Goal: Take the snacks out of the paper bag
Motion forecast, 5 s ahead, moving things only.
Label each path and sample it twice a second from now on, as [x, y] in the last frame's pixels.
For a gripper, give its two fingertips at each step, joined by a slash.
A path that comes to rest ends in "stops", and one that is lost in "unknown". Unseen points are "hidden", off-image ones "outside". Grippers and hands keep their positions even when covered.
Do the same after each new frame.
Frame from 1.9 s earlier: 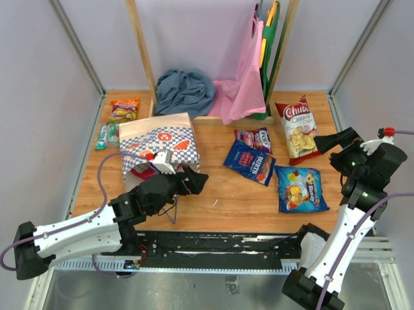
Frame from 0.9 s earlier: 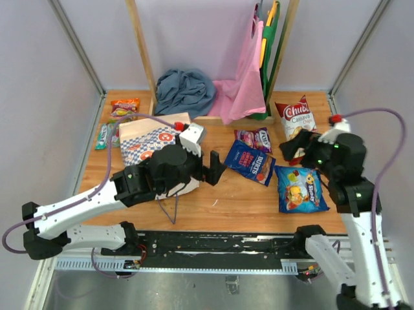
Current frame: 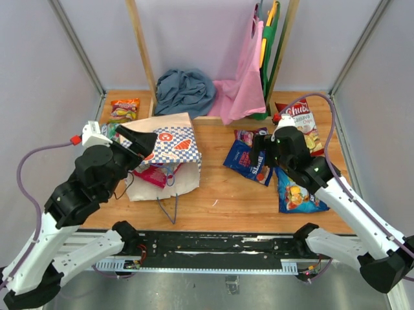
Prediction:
checkered paper bag: [160, 156] [160, 156] [160, 156] [160, 154] [160, 152] [160, 149] [159, 146] stops
pink REAL crisps bag: [155, 165] [155, 165] [155, 165] [158, 163] [160, 160] [156, 158] [152, 155] stops
robot's left gripper: [140, 148]/[156, 133] [143, 170]/[149, 148] [148, 170]/[153, 147] [154, 151]/[156, 133] [162, 137]/[164, 127] [147, 124]/[149, 109] [153, 125]/[155, 114] [155, 120]/[155, 118] [157, 121]/[157, 118] stops
robot's right gripper: [250, 154]/[275, 152] [249, 156]/[273, 154] [247, 157]/[271, 155] [247, 158]/[272, 156] [225, 181]/[247, 170] [179, 208]/[189, 183] [158, 219]/[155, 195] [145, 212]/[143, 193] [145, 180]/[148, 160] [146, 194]/[147, 173] [144, 185]/[147, 166]

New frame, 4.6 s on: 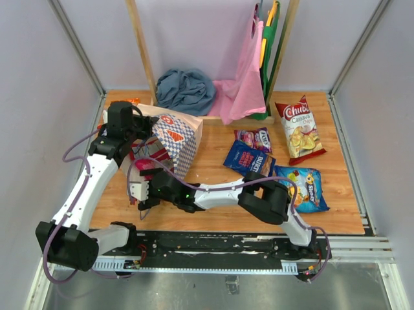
checkered paper bag: [161, 145] [162, 145] [162, 145] [161, 147] [159, 147] [148, 149] [137, 151] [130, 151] [130, 153] [131, 155] [128, 156]
pink REAL crisps bag: [153, 154] [154, 154] [154, 155] [149, 184] [154, 231] [173, 201] [192, 172] [202, 151] [201, 145] [199, 138] [195, 151]
robot's left gripper: [157, 121]/[157, 118] [158, 122]/[159, 120] [158, 122]/[158, 120] [157, 122]/[157, 119] [155, 122]/[155, 119] [147, 128]/[148, 125] [130, 128]/[130, 125] [124, 122]/[125, 118] [115, 121]/[116, 117] [114, 121]/[115, 116] [109, 122]/[111, 117]
robot's right gripper: [144, 194]/[145, 172] [146, 182]/[148, 166] [149, 172]/[149, 172] [153, 197]/[153, 196] [181, 216]/[181, 215] [234, 143]/[234, 142] [206, 132]/[206, 132] [216, 127]/[217, 127] [187, 124]/[188, 123] [218, 126]/[218, 126] [192, 140]/[193, 139]

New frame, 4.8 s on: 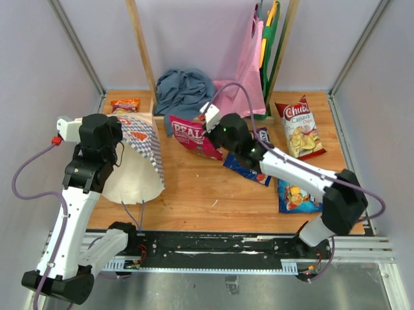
checkered paper bag: [129, 156] [124, 156] [113, 156] [113, 155] [113, 155] [114, 156] [114, 157] [115, 158] [115, 158] [117, 159] [120, 160]
pink REAL crisps bag: [195, 138] [190, 169] [167, 137] [180, 151] [187, 159] [191, 161] [197, 162] [199, 161] [194, 152] stops
robot's left gripper: [112, 122]/[113, 116] [105, 122]/[106, 116] [96, 123]/[97, 117] [93, 123]/[95, 116] [93, 122]/[95, 116] [94, 122]/[95, 116] [95, 125]/[97, 118] [96, 125]/[97, 119] [95, 125]/[97, 119] [97, 126]/[100, 120] [105, 126]/[107, 120]
robot's right gripper: [205, 132]/[205, 132] [185, 142]/[185, 142] [168, 132]/[169, 132] [179, 132]/[180, 131] [202, 132]/[203, 132] [201, 134]/[214, 119] [187, 162]/[199, 142] [185, 208]/[190, 199] [191, 183]/[198, 177] [176, 196]/[187, 177] [168, 217]/[175, 190]

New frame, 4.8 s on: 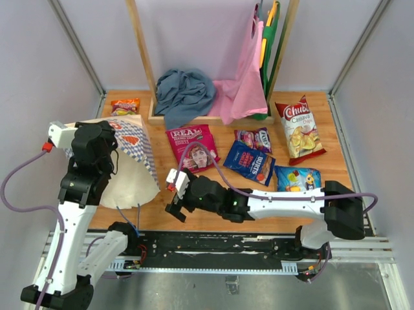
checkered paper bag: [119, 160] [123, 159] [127, 157] [129, 158] [131, 159] [134, 158] [135, 157] [136, 164] [143, 169] [140, 176] [142, 155]
robot's left gripper: [102, 127]/[104, 121] [115, 119]/[118, 113] [117, 117]/[122, 112] [119, 117]/[123, 112] [119, 117]/[123, 112] [115, 121]/[131, 102] [112, 102]/[131, 87] [96, 95]/[118, 79] [93, 96]/[116, 80] [91, 99]/[115, 83] [82, 100]/[106, 82]
robot's right gripper: [166, 209]/[177, 185] [159, 229]/[149, 211] [141, 214]/[128, 205] [139, 203]/[130, 196] [134, 199]/[134, 199] [141, 192]/[140, 191] [142, 180]/[142, 179] [167, 165]/[167, 165] [160, 165]/[159, 164] [156, 167]/[155, 167] [139, 155]/[139, 154]

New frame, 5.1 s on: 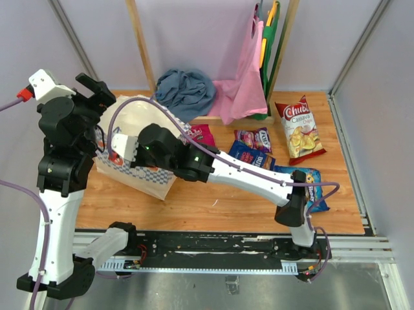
checkered paper bag: [142, 146] [142, 139] [141, 131] [140, 132] stops
robot's left gripper: [78, 100]/[102, 82] [66, 108]/[91, 87] [74, 120]/[98, 100] [74, 128]/[97, 109] [67, 119]/[90, 99] [66, 134]/[87, 115] [63, 137]/[83, 118] [62, 135]/[82, 116] stops
robot's right gripper: [137, 149]/[137, 148] [136, 133]/[136, 133] [143, 140]/[144, 139] [145, 164]/[155, 142] [153, 147]/[176, 117] [167, 130]/[185, 111] [167, 135]/[183, 123] [150, 125]/[164, 113] [167, 130]/[176, 120] [176, 129]/[181, 123] [178, 126]/[179, 126]

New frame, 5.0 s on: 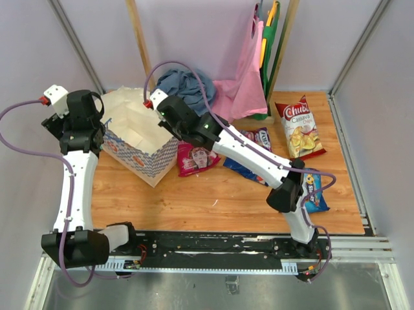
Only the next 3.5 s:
checkered paper bag: [138, 135] [139, 133] [142, 138] [142, 143] [141, 147] [137, 148] stops
robot's left gripper: [62, 133]/[83, 115] [68, 132]/[88, 114] [78, 125]/[101, 110] [85, 116]/[108, 104] [83, 100]/[108, 89] [99, 66]/[126, 67] [114, 82]/[139, 91] [120, 108]/[143, 115]
robot's right gripper: [179, 126]/[179, 125] [180, 130]/[181, 130] [172, 143]/[172, 142] [160, 155]/[160, 155] [147, 159]/[173, 145] [168, 139]/[194, 119] [232, 129]/[259, 119] [274, 135]/[305, 130]

